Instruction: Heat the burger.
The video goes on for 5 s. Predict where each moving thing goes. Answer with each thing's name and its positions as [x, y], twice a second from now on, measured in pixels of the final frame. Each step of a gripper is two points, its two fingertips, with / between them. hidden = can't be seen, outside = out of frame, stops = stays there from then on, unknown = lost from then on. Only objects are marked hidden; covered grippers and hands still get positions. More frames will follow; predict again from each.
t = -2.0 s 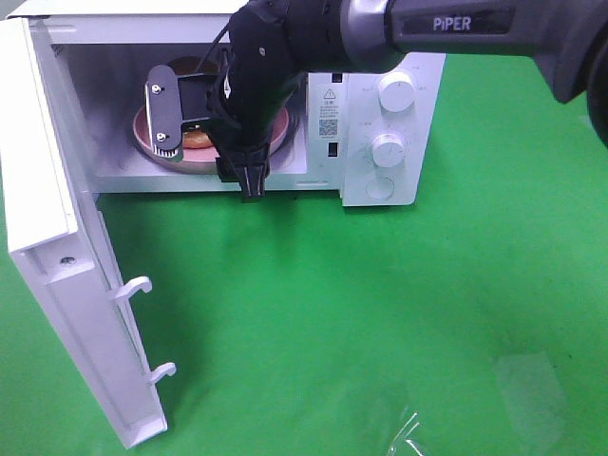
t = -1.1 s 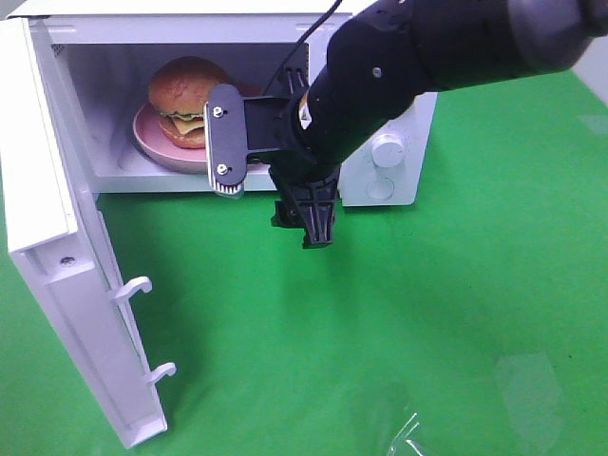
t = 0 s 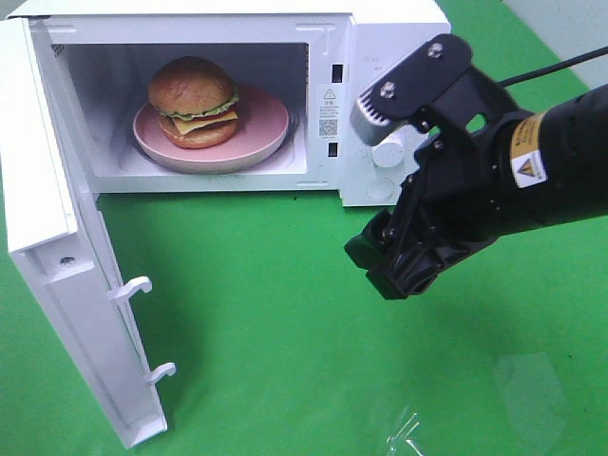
right gripper: [349, 249]/[409, 180] [486, 286]/[589, 198] [547, 299]/[606, 219] outside outside outside outside outside outside outside outside

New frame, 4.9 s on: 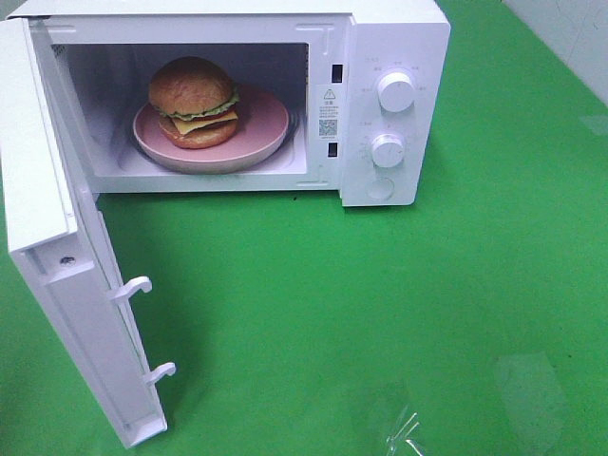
white microwave door: [68, 219] [68, 219] [68, 219] [68, 219] [76, 216] [115, 202] [151, 177] [179, 151] [192, 128] [192, 122] [192, 118]
left gripper: outside outside outside outside outside [71, 178]/[64, 167] [135, 164]/[129, 154] [192, 141]/[185, 131] [235, 107]/[227, 98] [267, 93]/[258, 85] [299, 95]/[290, 89]

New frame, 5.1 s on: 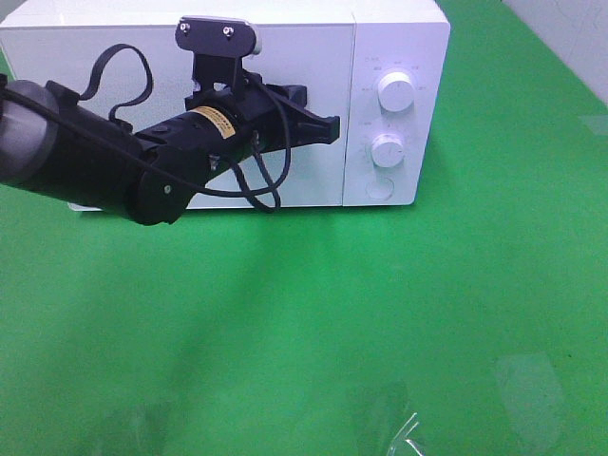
left gripper: [305, 96]/[296, 89] [338, 155]/[326, 146] [313, 283]/[304, 279] [191, 264]/[105, 239] [21, 203]/[0, 180] outside outside outside outside outside outside

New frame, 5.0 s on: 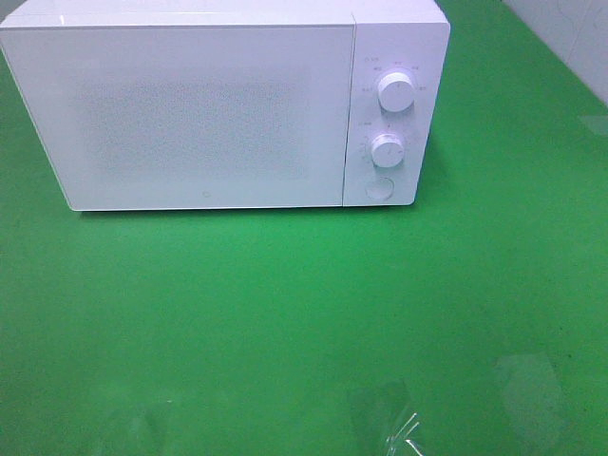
right gripper: outside outside outside outside [538, 85]/[606, 76] [493, 112]/[573, 105] [437, 145]/[530, 142] [382, 165]/[479, 163] [356, 162]/[443, 160] [349, 156]/[428, 154] [347, 156]/[425, 154]

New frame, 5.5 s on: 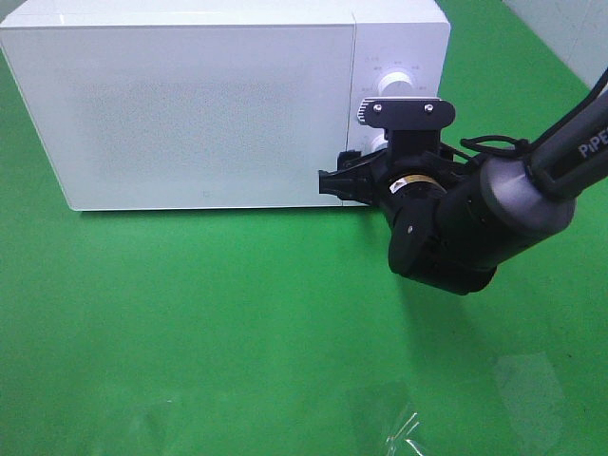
right gripper: [346, 157]/[422, 155] [350, 152]/[420, 150] [366, 151]/[407, 150] [371, 145]/[404, 156] [376, 139]/[402, 162] [378, 135]/[392, 168] [384, 133]/[382, 168] [384, 132]/[381, 170] [383, 130]/[379, 175] [382, 141]/[386, 219] [358, 171]/[404, 226]

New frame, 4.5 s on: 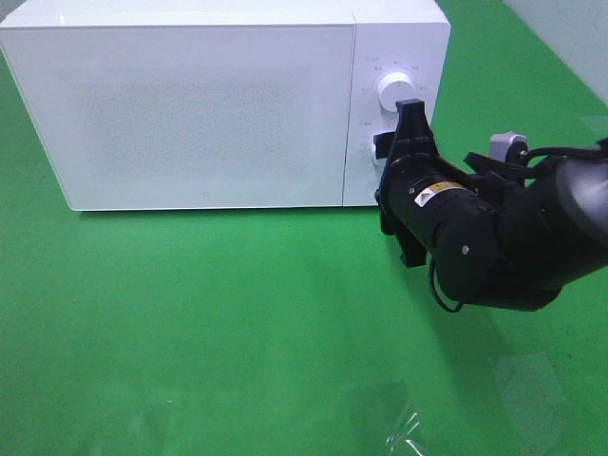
right gripper: [382, 141]/[386, 219] [358, 171]/[404, 226] [372, 242]/[380, 184] [481, 286]/[494, 235] [589, 331]/[606, 285] outside outside outside outside outside [526, 99]/[606, 93]

